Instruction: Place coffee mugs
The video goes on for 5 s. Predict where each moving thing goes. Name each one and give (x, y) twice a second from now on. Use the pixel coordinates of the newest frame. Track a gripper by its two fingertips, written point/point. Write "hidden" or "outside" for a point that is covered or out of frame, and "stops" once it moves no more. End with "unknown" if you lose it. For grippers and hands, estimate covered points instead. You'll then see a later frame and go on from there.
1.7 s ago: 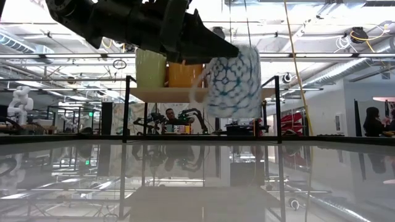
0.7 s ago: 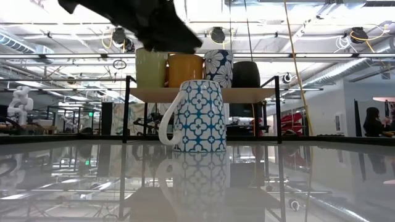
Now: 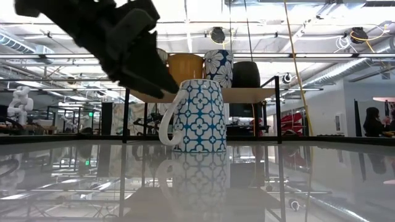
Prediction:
blue and white lattice-patterned mug: (196, 117) (197, 117) (197, 117) (202, 92) (206, 75) (206, 74) (209, 66) (218, 57) (227, 49) (228, 48) (233, 48)
robot's left gripper: (164, 96)/(177, 90) (165, 110)/(185, 108) (173, 116)/(184, 116) (177, 104)/(179, 106) (183, 65)/(182, 71) (193, 51)/(189, 58) (196, 44)/(191, 51) (201, 41)/(197, 48) (208, 25)/(204, 33) (211, 23)/(206, 37) (210, 22)/(200, 60)
robot's right gripper: outside outside outside outside outside outside (255, 8)/(250, 25) (265, 22)/(251, 28) (255, 34)/(244, 37) (254, 34)/(253, 34) (249, 36)/(249, 36)

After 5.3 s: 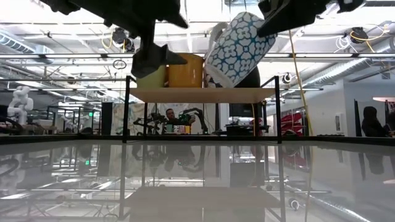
blue and white lattice-patterned mug: (239, 49) (253, 17) (258, 36) (256, 46) (255, 49) (253, 52) (252, 55) (252, 63) (251, 70) stops
robot's left gripper: (189, 26)/(188, 60) (161, 43)/(171, 71) (158, 59)/(170, 82) (163, 66)/(176, 85) (165, 69)/(178, 87) (167, 69)/(180, 85) stops
robot's right gripper: (253, 36)/(253, 36) (259, 3)/(259, 3) (261, 23)/(261, 23) (259, 35)/(259, 35) (260, 38)/(260, 38) (257, 42)/(257, 42) (255, 44)/(255, 44) (254, 49)/(254, 49) (253, 60)/(253, 60) (250, 60)/(249, 60) (247, 60)/(245, 60)

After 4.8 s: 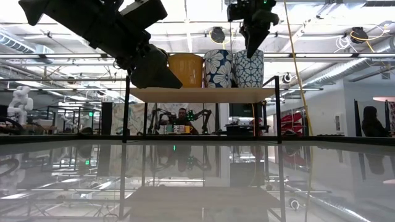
robot's left gripper: (168, 69)/(181, 84) (168, 69)/(181, 84) (168, 70)/(180, 86) (161, 42)/(168, 47) (155, 28)/(157, 28) (140, 6)/(140, 6) (111, 18)/(111, 18) (101, 18)/(100, 18) (101, 31)/(101, 31) (105, 44)/(105, 44) (107, 49)/(107, 49)
robot's right gripper: (247, 59)/(246, 60) (244, 58)/(243, 58) (244, 30)/(243, 31) (241, 0)/(242, 4) outside (267, 8)/(267, 8) (268, 30)/(268, 30) (270, 24)/(270, 24) (274, 28)/(274, 28) (280, 40)/(280, 40) (290, 56)/(290, 56)

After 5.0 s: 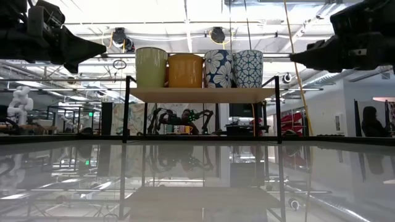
robot's left gripper: (107, 49)/(107, 49) (107, 55)/(107, 54) (108, 60)/(108, 60) (109, 58)/(109, 58) (109, 58)/(109, 58) (109, 59)/(109, 59) (108, 66)/(108, 66) (108, 58)/(108, 58) (106, 59)/(106, 59) (101, 52)/(101, 52) (101, 46)/(101, 46)
robot's right gripper: (290, 56)/(290, 56) (292, 65)/(292, 65) (298, 65)/(298, 65) (309, 70)/(309, 70) (310, 76)/(310, 76) (315, 69)/(315, 69) (320, 53)/(320, 53) (320, 55)/(320, 55) (319, 52)/(319, 52) stops

